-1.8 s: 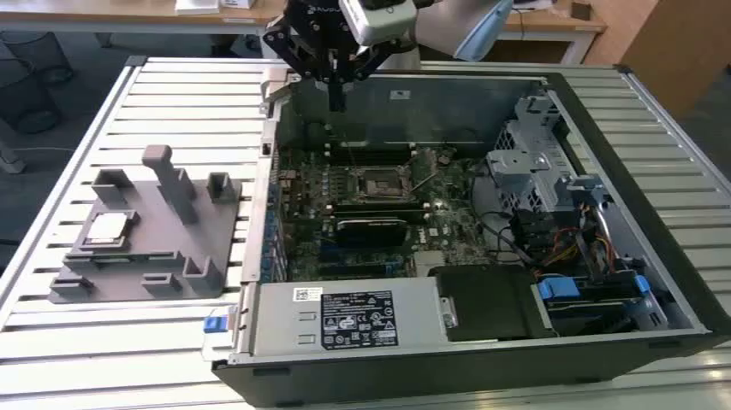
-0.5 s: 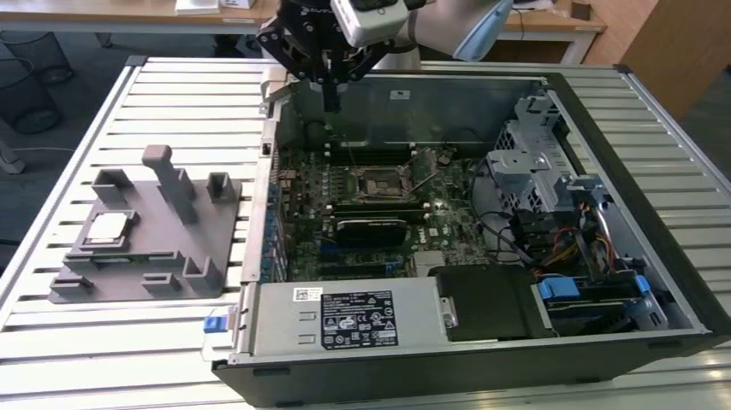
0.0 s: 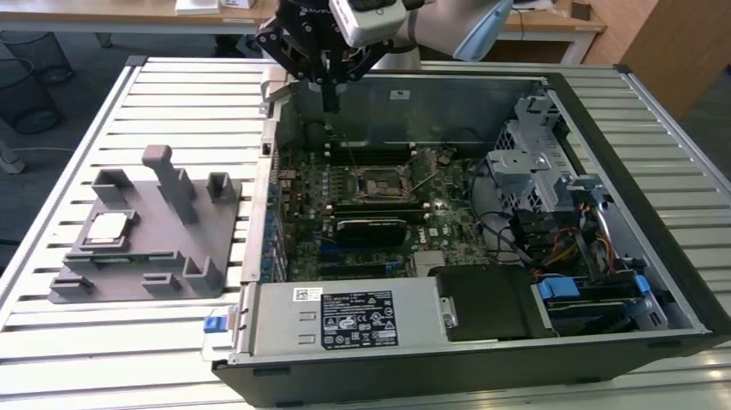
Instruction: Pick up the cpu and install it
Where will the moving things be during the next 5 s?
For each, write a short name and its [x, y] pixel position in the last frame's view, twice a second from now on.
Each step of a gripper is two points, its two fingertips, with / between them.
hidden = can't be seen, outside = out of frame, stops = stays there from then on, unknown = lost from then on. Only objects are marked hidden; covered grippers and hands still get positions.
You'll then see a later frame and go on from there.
gripper: [331, 121]/[330, 121] [330, 121]/[329, 121] [328, 122]/[328, 122] [327, 122]/[326, 122] [325, 122]/[325, 122] [323, 122]/[323, 122] [321, 122]/[321, 122] [319, 122]/[319, 122] [316, 122]/[316, 122] [311, 122]/[310, 122] [307, 121]/[306, 121]

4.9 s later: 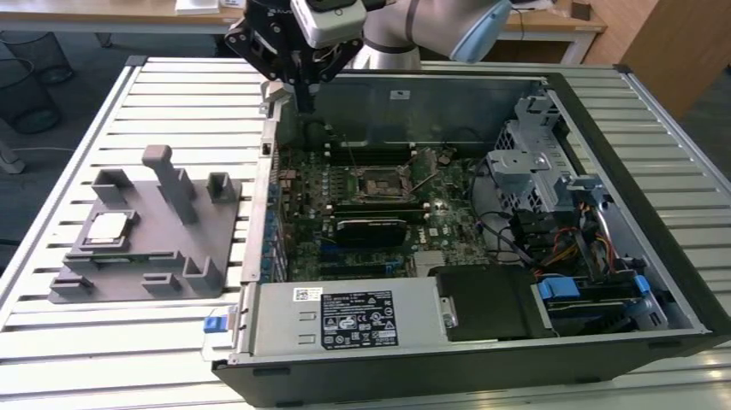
gripper: [307, 122]/[307, 122] [304, 121]/[303, 121] [300, 121]/[300, 121] [297, 121]/[296, 121] [293, 121]/[293, 121] [290, 121]/[289, 121] [286, 121]/[286, 121] [283, 121]/[282, 121] [279, 121]/[279, 121] [276, 121]/[275, 121] [272, 121]/[271, 121]

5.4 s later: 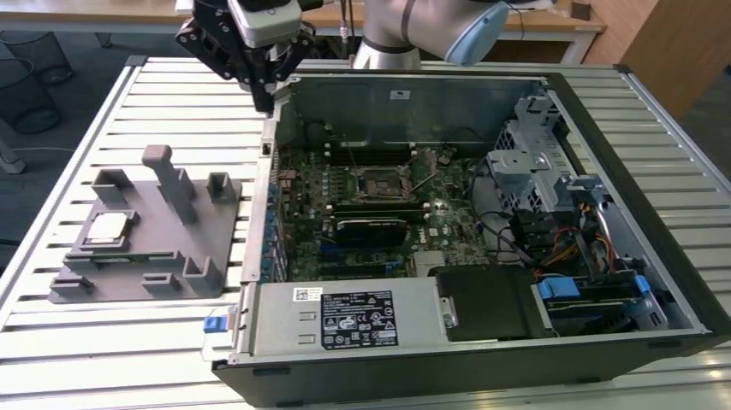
gripper: [269, 121]/[268, 121] [265, 121]/[265, 121] [261, 121]/[261, 121] [258, 121]/[257, 121] [254, 121]/[253, 121] [250, 120]/[250, 120] [246, 120]/[246, 120] [243, 120]/[242, 120] [239, 120]/[239, 120] [235, 120]/[235, 120] [231, 120]/[231, 120]

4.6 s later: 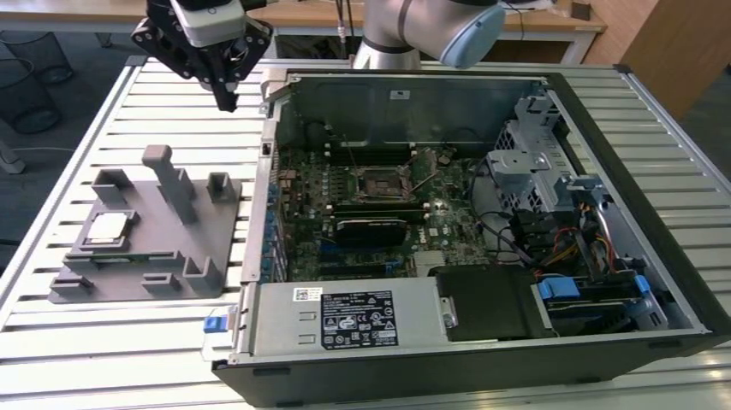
gripper: [234, 120]/[234, 120] [231, 120]/[230, 120] [227, 120]/[226, 120] [223, 119]/[222, 119] [219, 119]/[219, 119] [216, 119]/[215, 119] [212, 119]/[212, 119] [208, 119]/[208, 119] [205, 119]/[204, 119] [201, 118]/[200, 118] [197, 118]/[197, 118]

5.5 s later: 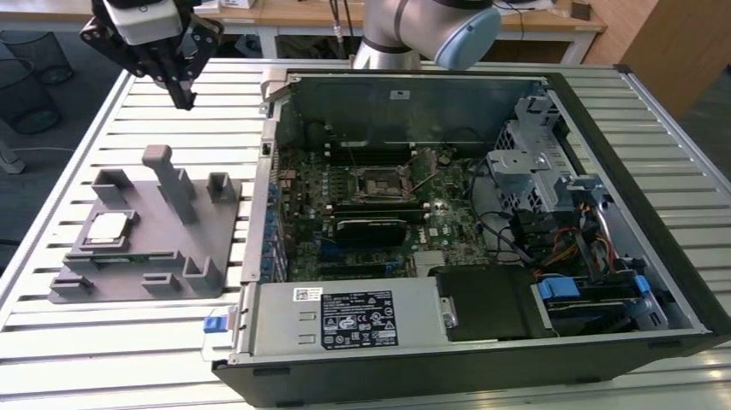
gripper: [194, 118]/[193, 118] [190, 118]/[189, 118] [186, 118]/[186, 118] [181, 118]/[181, 118] [177, 118]/[176, 118] [172, 118]/[171, 118] [168, 118]/[167, 118] [163, 119]/[163, 118] [159, 119]/[158, 119] [155, 119]/[155, 119] [151, 119]/[151, 119]

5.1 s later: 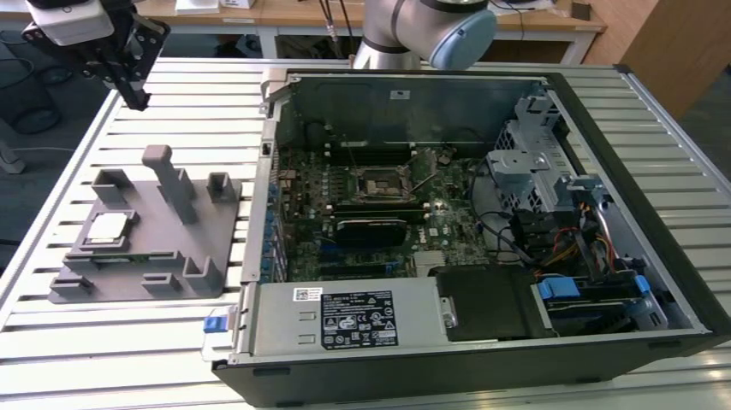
gripper: [150, 119]/[150, 119] [147, 119]/[146, 119] [143, 119]/[143, 119] [140, 119]/[139, 118] [136, 118]/[135, 118] [131, 118]/[131, 118] [127, 119]/[126, 119] [123, 119]/[122, 119] [118, 120]/[117, 119] [107, 125]/[107, 125] [97, 134]/[97, 134]

